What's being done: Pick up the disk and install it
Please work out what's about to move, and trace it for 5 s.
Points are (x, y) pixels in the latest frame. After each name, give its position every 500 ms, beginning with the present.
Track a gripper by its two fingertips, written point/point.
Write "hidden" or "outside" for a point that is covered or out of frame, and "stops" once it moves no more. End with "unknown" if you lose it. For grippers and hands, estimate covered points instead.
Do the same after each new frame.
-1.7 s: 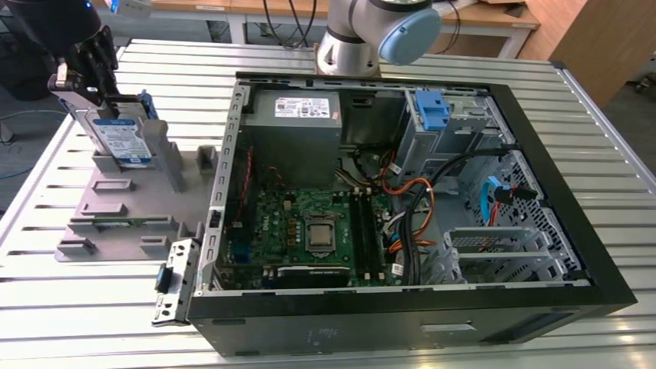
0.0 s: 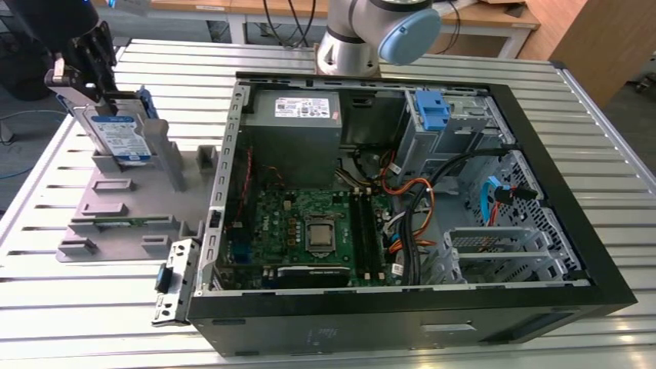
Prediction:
hard disk in blue caddy: (118, 132) (117, 130) (116, 128) (115, 127) (115, 126) (114, 124) (112, 121) (111, 119) stops
gripper: (116, 101)/(111, 113) (115, 99)/(110, 111) (114, 97)/(109, 109) (114, 96)/(108, 108) (114, 96)/(108, 108) (112, 93)/(107, 106) (111, 90)/(105, 102) (109, 87)/(103, 99) stops

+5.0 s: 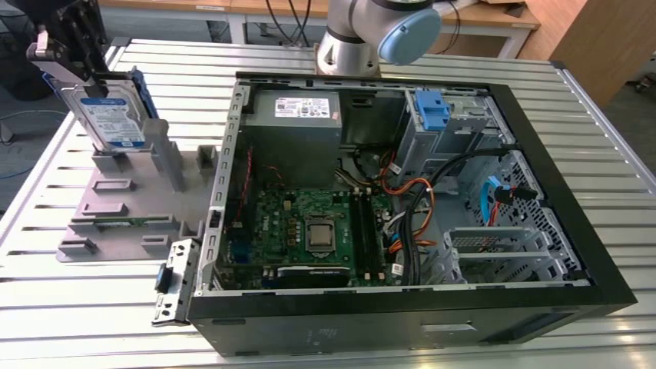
hard disk in blue caddy: (110, 116) (109, 114) (108, 113) (107, 111) (107, 110) (106, 109) (105, 107) (105, 106) (104, 105) stops
gripper: (107, 83)/(101, 95) (107, 82)/(101, 94) (106, 80)/(100, 92) (105, 78)/(99, 90) (104, 77)/(98, 89) (103, 76)/(97, 88) (103, 75)/(97, 87) (102, 73)/(96, 85) (101, 71)/(95, 83) stops

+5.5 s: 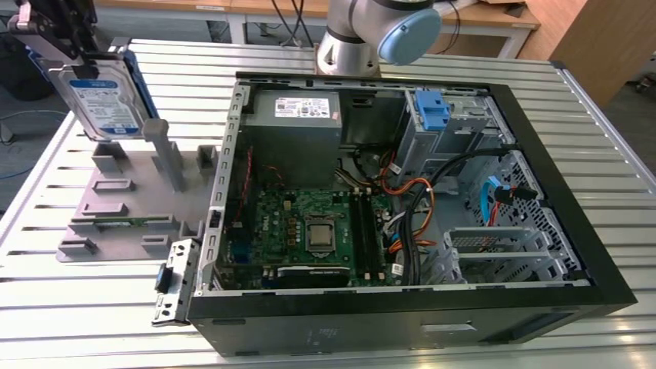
hard disk in blue caddy: (100, 99) (100, 98) (99, 96) (99, 94) (98, 92) (97, 91) (96, 89) (95, 87) (94, 85) stops
gripper: (98, 65)/(91, 77) (97, 63)/(90, 75) (96, 61)/(89, 73) (95, 59)/(88, 71) (94, 57)/(87, 69) (93, 55)/(86, 67) (92, 53)/(85, 65) (91, 51)/(84, 63) stops

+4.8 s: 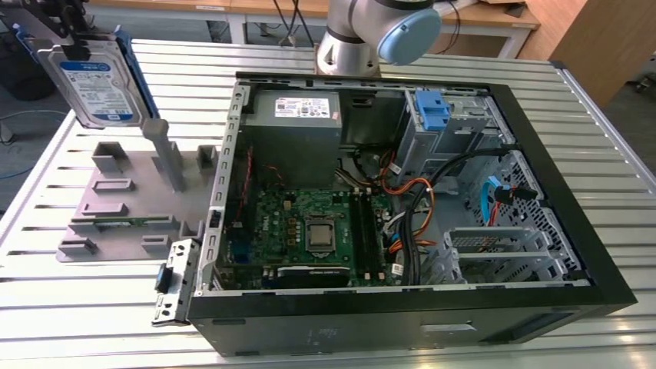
hard disk in blue caddy: (93, 83) (92, 81) (91, 80) (91, 78) (90, 77) (89, 75) (88, 73) (88, 72) (87, 71) stops
gripper: (90, 46)/(82, 58) (89, 45)/(82, 57) (87, 43)/(80, 54) (86, 40)/(79, 52) (85, 38)/(78, 50) (84, 36)/(76, 47) (84, 35)/(76, 47) (83, 34)/(76, 46) (82, 32)/(75, 44) stops

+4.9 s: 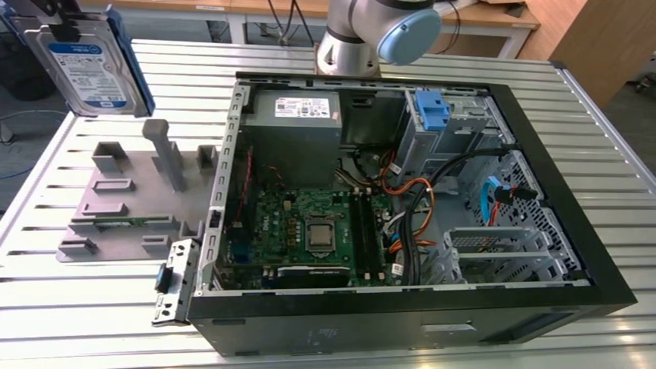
hard disk in blue caddy: (85, 68) (84, 66) (84, 65) (83, 65) (82, 63) (81, 61) (80, 59) (79, 57) (77, 55) (76, 52) (75, 50)
gripper: (80, 28)/(72, 40) (79, 26)/(71, 38) (79, 26)/(71, 38) (78, 25)/(70, 37) (77, 22)/(69, 33) (75, 18)/(66, 30) (74, 17)/(66, 29) (74, 16)/(65, 28) (72, 13)/(64, 25) (70, 9)/(61, 20) (69, 7)/(60, 18)

